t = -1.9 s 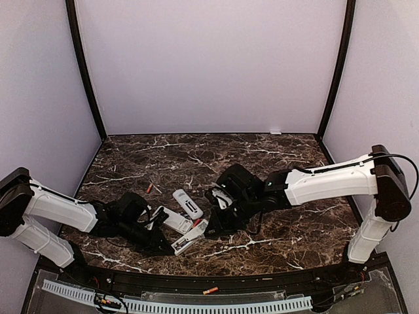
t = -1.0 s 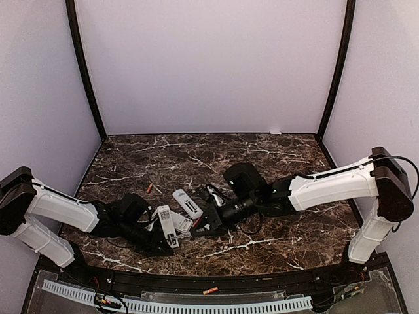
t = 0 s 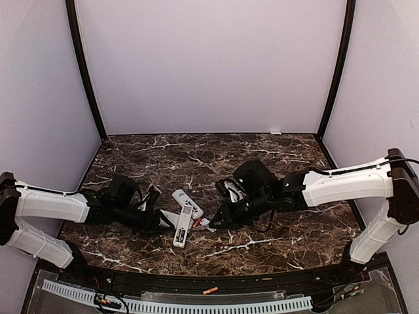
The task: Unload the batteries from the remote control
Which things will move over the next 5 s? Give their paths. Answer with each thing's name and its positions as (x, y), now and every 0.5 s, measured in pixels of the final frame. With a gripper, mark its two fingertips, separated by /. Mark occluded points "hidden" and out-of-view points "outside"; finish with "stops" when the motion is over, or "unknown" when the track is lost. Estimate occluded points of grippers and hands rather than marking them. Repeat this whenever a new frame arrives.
white remote with QR label: (183, 226) (183, 226) (183, 226) (192, 235) (197, 238) (199, 240) (200, 240) (200, 242) (201, 245) (202, 247) (202, 248)
purple battery: (181, 237) (181, 237) (181, 237) (186, 243) (187, 243) (188, 243) stops
clear-handled screwdriver: (207, 223) (209, 222) (209, 222) (211, 221) (211, 222) (208, 231) (206, 234) (205, 235) (204, 236) (207, 234) (207, 234)
robot's left gripper: (165, 232)/(174, 228) (176, 233)/(183, 229) (179, 236)/(183, 233) (180, 234)/(182, 233) (180, 235)/(184, 236) (170, 244)/(176, 243) (174, 242)/(179, 241) (175, 245)/(177, 244) (177, 245)/(178, 244) (177, 244)/(179, 244) (180, 240)/(182, 240)
robot's right gripper: (210, 226)/(213, 226) (212, 223)/(214, 223) (212, 223)/(215, 223) (215, 220)/(217, 220) (221, 222)/(223, 222) (211, 232)/(213, 231) (209, 234)/(212, 234) (209, 235)/(211, 235) (203, 238)/(205, 237) (210, 234)/(213, 233) (212, 231)/(214, 231)

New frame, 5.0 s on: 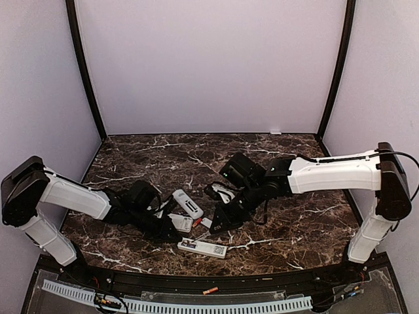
purple battery: (190, 245) (190, 245) (190, 246) (191, 246) (190, 248) (186, 258) (181, 269) stops
clear-handled screwdriver: (207, 234) (206, 236) (206, 236) (206, 237) (206, 236) (207, 228) (208, 220) hidden hidden hidden hidden
robot's left gripper: (180, 240)/(182, 240) (180, 240)/(182, 240) (181, 239)/(183, 239) (181, 240)/(183, 239) (181, 240)/(183, 240) (182, 240)/(183, 240) (174, 220)/(185, 219) (130, 164)/(141, 159) (108, 151)/(121, 147) (106, 152)/(119, 147) (106, 155)/(119, 149)
robot's right gripper: (212, 232)/(214, 231) (212, 234)/(214, 234) (211, 235)/(213, 235) (208, 236)/(210, 236) (209, 237)/(210, 238) (210, 243)/(211, 243) (216, 218)/(217, 218) (230, 196)/(232, 197) (225, 202)/(227, 202) (219, 201)/(230, 202) (215, 201)/(236, 201)

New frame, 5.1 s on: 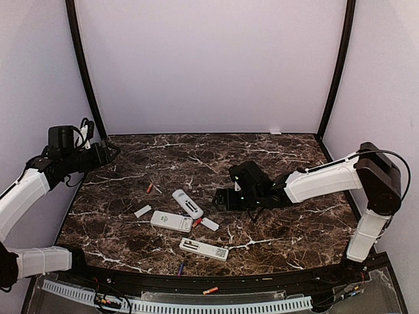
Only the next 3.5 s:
clear-handled screwdriver: hidden hidden hidden hidden (211, 206) (230, 214) stops
robot's left gripper: (106, 156)/(119, 150) (131, 163)/(141, 159) (185, 180)/(195, 179) (203, 193)/(213, 194) (206, 192)/(216, 193) (203, 196)/(213, 197) (124, 163)/(136, 158) (83, 167)/(101, 160)
robot's right gripper: (214, 201)/(237, 201) (211, 199)/(234, 199) (210, 194)/(232, 195) (211, 192)/(233, 193) (214, 190)/(237, 193) (214, 183)/(236, 189) (257, 164)/(280, 169) (303, 153)/(325, 158)

